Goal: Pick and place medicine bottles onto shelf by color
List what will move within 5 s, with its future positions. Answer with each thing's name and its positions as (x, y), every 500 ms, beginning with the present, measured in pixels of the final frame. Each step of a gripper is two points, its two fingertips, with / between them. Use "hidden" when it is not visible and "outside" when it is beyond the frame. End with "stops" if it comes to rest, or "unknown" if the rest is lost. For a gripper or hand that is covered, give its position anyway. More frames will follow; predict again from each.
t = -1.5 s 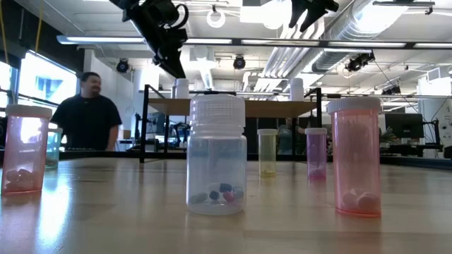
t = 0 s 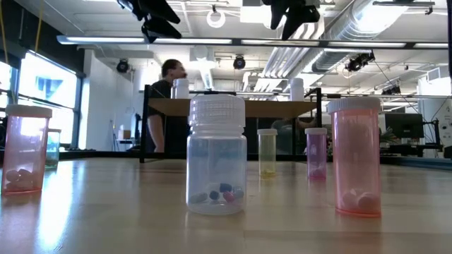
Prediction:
purple pill bottle: (316, 153) (316, 153) (316, 153) (316, 153) (316, 153) (316, 153) (316, 153) (304, 130) (283, 91) (266, 65) (259, 54)
robot's left gripper: (181, 36)/(179, 22) (177, 23)/(174, 8) (175, 22)/(172, 7) (173, 24)/(170, 10) stops
robot's right gripper: (275, 30)/(285, 40) (290, 29)/(300, 40) (294, 58)/(304, 65) (341, 90)/(345, 91) (307, 109)/(318, 114) (316, 139)/(328, 141) (318, 140)/(325, 141) (323, 127)/(329, 128) (293, 83)/(300, 85) (252, 44)/(258, 48) (261, 50)/(266, 52)

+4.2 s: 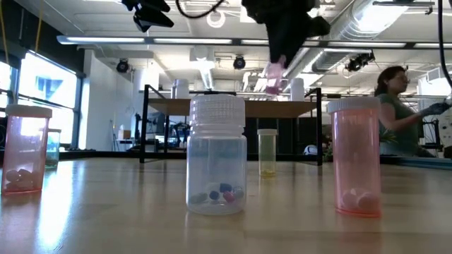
purple pill bottle: (275, 75) (260, 58) (269, 61) (283, 78) (286, 89) (285, 94) stops
robot's left gripper: (173, 25)/(170, 11) (173, 25)/(170, 11) (173, 25)/(170, 12) (171, 33)/(172, 22) (172, 33)/(173, 22) (172, 33)/(173, 22) (172, 33)/(173, 22) (172, 33)/(173, 22) (149, 43)/(150, 30) (121, 52)/(118, 35) (120, 44)/(104, 20)
robot's right gripper: (275, 64)/(282, 67) (251, 42)/(256, 45) (272, 60)/(276, 61) (285, 74)/(289, 75) (286, 87)/(289, 88) (285, 91)/(288, 91) (285, 91)/(289, 91) (285, 90)/(290, 91) (278, 71)/(283, 73) (276, 56)/(281, 58) (276, 39)/(283, 43)

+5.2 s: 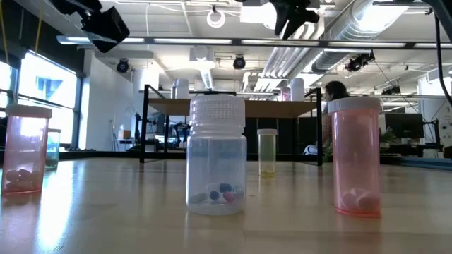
pink pill bottle: (25, 150) (25, 150) (25, 150) (25, 150) (25, 150) (48, 146) (127, 98) (164, 67) (187, 42) (199, 46) (206, 73)
robot's left gripper: (120, 39)/(99, 11) (103, 59)/(66, 30) (78, 97)/(21, 78) (72, 122)/(11, 111) (56, 136)/(9, 131) (68, 135)/(45, 132) (142, 91)/(134, 85) (183, 44)/(182, 38) (192, 30)/(194, 28) (201, 40)/(203, 37) (208, 69)/(209, 67)

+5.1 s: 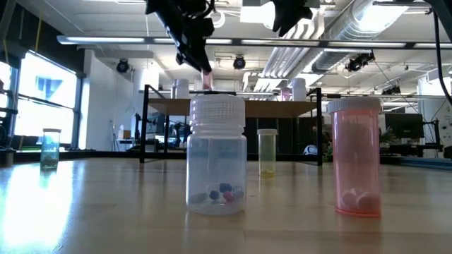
pink pill bottle: (207, 79) (207, 88) (208, 92) stops
robot's left gripper: (208, 74)/(210, 72) (210, 89)/(212, 87) (209, 89)/(211, 87) (210, 85)/(213, 83) (206, 56)/(208, 52) (188, 42)/(185, 32) (162, 40)/(157, 25) (136, 42)/(129, 22) (122, 48)/(114, 30) stops
robot's right gripper: (275, 32)/(280, 37) (275, 32)/(280, 37) (275, 32)/(280, 37) (273, 29)/(279, 34) (284, 39)/(288, 44) (295, 41)/(302, 48) (282, 37)/(291, 49) (245, 5)/(254, 30) (210, 42)/(216, 59) (208, 102)/(214, 107) (207, 131)/(214, 132)

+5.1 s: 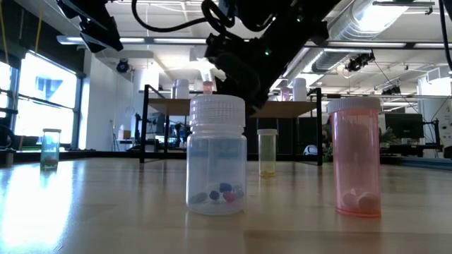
slim amber pill bottle: hidden hidden (221, 67) (230, 72) (245, 79) (260, 87) (267, 90) stops
robot's left gripper: (122, 48)/(114, 30) (122, 48)/(114, 30) (125, 50)/(117, 34) (141, 53)/(139, 43) (150, 58)/(152, 51) (149, 61)/(152, 56) (149, 62)/(152, 57) (145, 65)/(149, 60) (131, 76)/(134, 71) (92, 90)/(97, 83) (59, 113)/(70, 107)
robot's right gripper: (207, 132)/(214, 133) (210, 133)/(212, 133) (212, 75)/(215, 78) (235, 42)/(237, 43) (256, 68)/(258, 69) (264, 80)/(265, 81) (264, 82)/(266, 84) (265, 81)/(268, 84) (263, 72)/(267, 75) (263, 53)/(267, 57) (259, 40)/(262, 45)

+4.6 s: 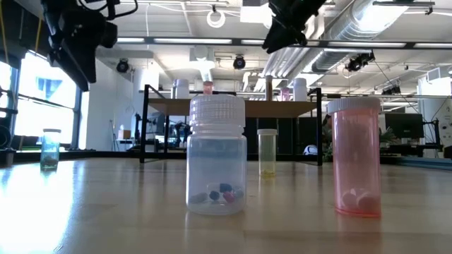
teal pill bottle: (50, 149) (50, 149) (50, 149) (50, 149) (50, 149) (53, 144) (83, 107) (113, 70) (152, 32) (174, 39) (190, 57)
robot's left gripper: (87, 91)/(93, 83) (55, 117)/(66, 111) (49, 124)/(59, 118) (51, 133)/(61, 131) (47, 140)/(55, 140) (50, 141)/(53, 142) (68, 128)/(70, 128) (114, 71)/(117, 68) (153, 27)/(157, 24) (177, 26)/(181, 24) (192, 54)/(196, 52)
robot's right gripper: (263, 49)/(267, 53) (258, 39)/(262, 44) (258, 39)/(262, 44) (258, 39)/(262, 44) (258, 40)/(262, 45) (258, 40)/(262, 45) (259, 41)/(264, 46) (260, 42)/(264, 47) (259, 41)/(263, 45) (264, 48)/(269, 51) (267, 50)/(271, 53)

